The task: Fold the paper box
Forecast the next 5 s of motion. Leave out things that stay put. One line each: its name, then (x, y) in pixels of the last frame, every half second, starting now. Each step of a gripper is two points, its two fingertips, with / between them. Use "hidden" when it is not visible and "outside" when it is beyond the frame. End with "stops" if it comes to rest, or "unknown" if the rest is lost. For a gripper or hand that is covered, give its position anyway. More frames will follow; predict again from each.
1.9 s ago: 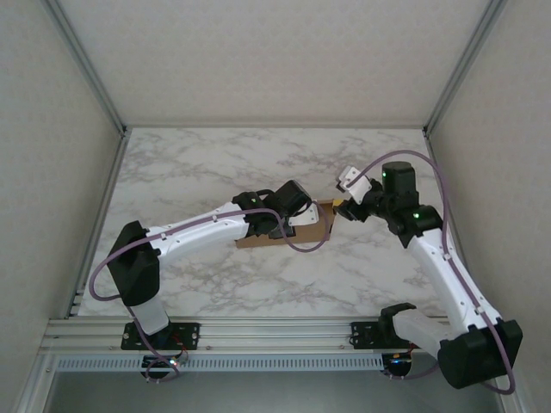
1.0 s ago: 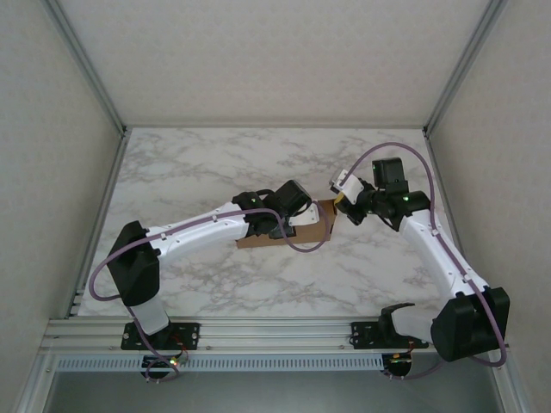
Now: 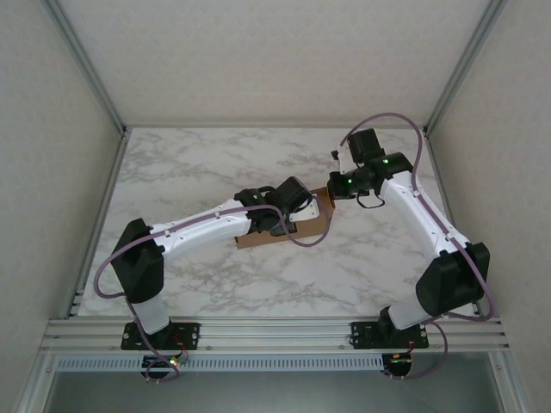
robot's left gripper: (282, 199)/(288, 221) (281, 197)/(288, 220) (268, 173)/(285, 196) (233, 168)/(256, 184) (206, 198)/(228, 210) (214, 211)/(229, 219) (222, 210)/(231, 215) (229, 210)/(229, 210) (229, 205)/(229, 205) (227, 205)/(228, 205) (227, 212)/(227, 212)
robot's right gripper: (331, 192)/(331, 192) (334, 193)/(334, 193) (336, 195)/(336, 195) (339, 202)/(339, 202) (337, 203)/(337, 203) (336, 203)/(336, 203) (336, 203)/(336, 203) (334, 204)/(334, 204) stops

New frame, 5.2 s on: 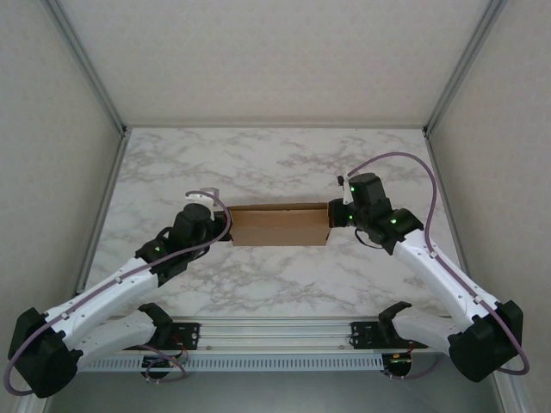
brown cardboard box: (280, 224) (279, 225) (278, 226) (276, 227) (276, 227) (276, 227) (276, 228) (275, 235) (277, 235) (280, 228) (278, 226)
robot's left gripper: (226, 212)/(227, 212) (225, 213)/(226, 213) (224, 213)/(224, 213) (223, 217)/(224, 217) (218, 216)/(219, 216) (220, 216)/(220, 216) (222, 216)/(223, 216) (217, 219)/(224, 218) (225, 215)/(228, 215) (228, 214)/(229, 214) (223, 216)/(230, 216)
robot's right gripper: (332, 207)/(332, 207) (332, 208)/(332, 208) (329, 214)/(330, 213) (327, 218)/(336, 215) (323, 214)/(338, 208) (314, 181)/(320, 181) (307, 201)/(312, 202) (310, 218)/(315, 219) (309, 201)/(317, 201) (301, 201)/(307, 202) (299, 211)/(305, 212)

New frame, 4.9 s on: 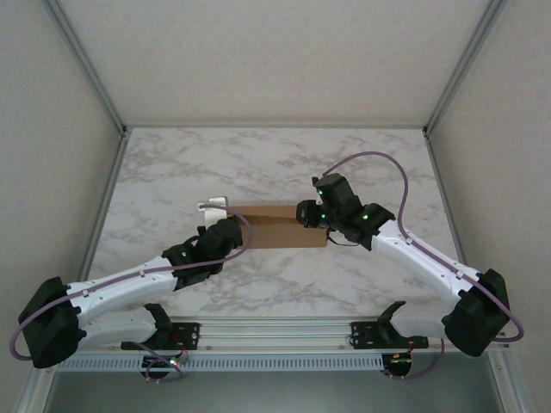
brown cardboard box: (278, 226) (278, 226) (278, 226) (278, 226) (278, 226) (278, 229) (277, 231) (275, 232) (271, 233) (267, 237) (269, 242)
robot's left gripper: (226, 215)/(230, 215) (222, 220)/(235, 221) (212, 207)/(229, 206) (219, 219)/(232, 216) (223, 221)/(231, 218) (220, 220)/(229, 217) (220, 219)/(228, 216) (219, 219)/(227, 216) (219, 219)/(223, 217) (215, 232)/(217, 230) (214, 256)/(220, 253)
robot's right gripper: (299, 212)/(305, 212) (300, 211)/(305, 212) (299, 212)/(305, 213) (299, 213)/(305, 213) (299, 213)/(309, 214) (327, 204)/(339, 206) (329, 225)/(341, 227) (327, 225)/(334, 226) (325, 226)/(331, 226) (319, 242)/(324, 241) (316, 264)/(324, 262)

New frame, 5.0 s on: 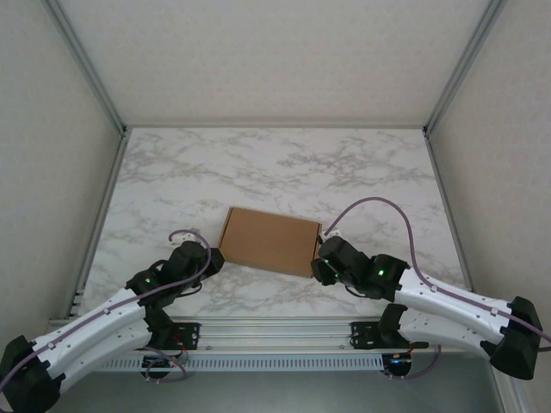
brown cardboard box: (269, 242) (269, 242) (269, 242) (273, 223) (277, 204) (276, 198) (274, 195) stops
robot's left gripper: (214, 256)/(219, 253) (206, 231)/(221, 224) (213, 227)/(229, 221) (216, 234)/(228, 228) (229, 209)/(240, 204) (231, 195)/(245, 189) (223, 187)/(248, 176) (160, 154)/(193, 145) (131, 212)/(160, 199) (141, 206)/(170, 196) (143, 199)/(172, 190)
robot's right gripper: (316, 264)/(323, 262) (312, 257)/(328, 257) (309, 250)/(321, 253) (303, 240)/(312, 241) (311, 208)/(321, 210) (313, 195)/(325, 198) (311, 191)/(337, 198) (319, 161)/(349, 160) (335, 199)/(366, 194) (369, 206)/(399, 210) (358, 201)/(386, 202)

